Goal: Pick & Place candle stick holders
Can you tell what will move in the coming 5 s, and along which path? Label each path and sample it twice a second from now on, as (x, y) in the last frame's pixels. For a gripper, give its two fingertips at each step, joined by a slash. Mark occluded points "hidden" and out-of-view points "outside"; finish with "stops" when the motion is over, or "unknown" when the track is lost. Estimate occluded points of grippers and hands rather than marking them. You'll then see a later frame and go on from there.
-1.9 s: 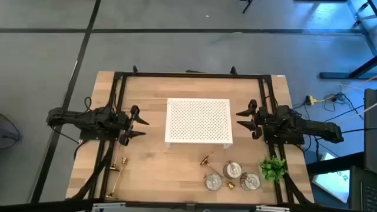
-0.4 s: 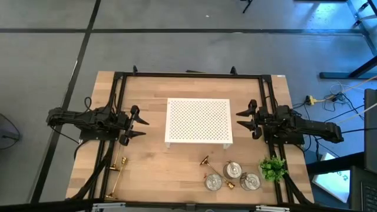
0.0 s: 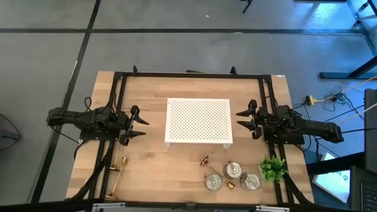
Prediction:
robot's left gripper: (149, 125)/(146, 134) (149, 125)/(146, 134) (149, 125)/(146, 133) (143, 120)/(139, 129) (145, 117)/(142, 126) (125, 127)/(125, 137) (162, 115)/(160, 127) (167, 113)/(164, 125) (163, 119)/(160, 130) (162, 123)/(158, 134) (162, 122)/(157, 134)

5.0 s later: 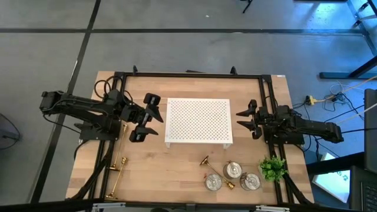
robot's right gripper: (237, 122)/(236, 114) (237, 122)/(236, 114) (237, 122)/(236, 114) (249, 112)/(245, 107) (265, 111)/(259, 104) (275, 119)/(267, 111) (274, 127)/(267, 118) (254, 141)/(246, 132) (234, 167)/(228, 157) (237, 192)/(233, 182) (244, 192)/(242, 182)

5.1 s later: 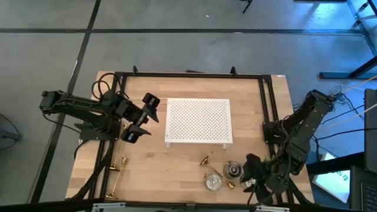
robot's left gripper: (158, 122)/(151, 134) (158, 122)/(151, 134) (155, 131)/(147, 142) stops
robot's right gripper: (244, 192)/(243, 182) (251, 191)/(252, 182) (241, 192)/(246, 180) (234, 196)/(239, 184) (239, 200)/(243, 184) (254, 197)/(258, 180) (252, 193)/(255, 175) (251, 187)/(256, 171) (251, 187)/(256, 172) (249, 188)/(255, 172) (249, 191)/(254, 175)

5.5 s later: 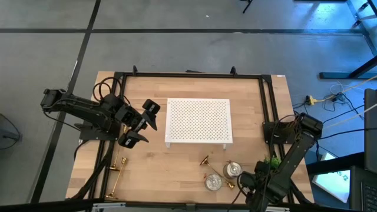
robot's right gripper: (251, 192)/(256, 176) (251, 194)/(256, 178) (244, 193)/(249, 177) (245, 193)/(249, 177) (244, 192)/(248, 176) (244, 192)/(249, 176) (247, 192)/(252, 177) (247, 194)/(253, 180) (246, 192)/(252, 179) (243, 182)/(249, 167) (228, 164)/(230, 148)

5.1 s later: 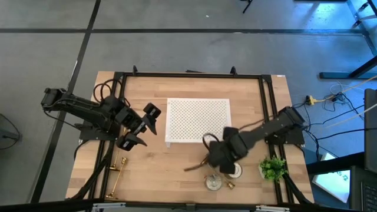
robot's right gripper: (225, 159)/(226, 143) (213, 143)/(213, 127) (208, 131)/(209, 115) (204, 132)/(203, 117) (200, 134)/(200, 117) (200, 134)/(199, 117) (200, 134)/(199, 117) (197, 130)/(196, 113) (197, 134)/(196, 117) (197, 136)/(196, 118) (194, 135)/(193, 118)

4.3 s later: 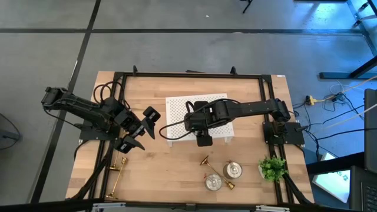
robot's left gripper: (153, 139)/(144, 149) (153, 139)/(144, 149) (153, 139)/(144, 149) (154, 139)/(144, 149) (154, 140)/(145, 150) (155, 140)/(145, 150) (157, 138)/(148, 147) (166, 126)/(158, 136) stops
robot's right gripper: (198, 135)/(196, 118) (195, 135)/(194, 118) (192, 134)/(190, 117) (182, 135)/(182, 116) (182, 154)/(176, 133) (195, 151)/(192, 132) (208, 148)/(207, 127) (207, 149)/(206, 128) (203, 144)/(203, 125) (198, 139)/(197, 126) (200, 132)/(200, 124)

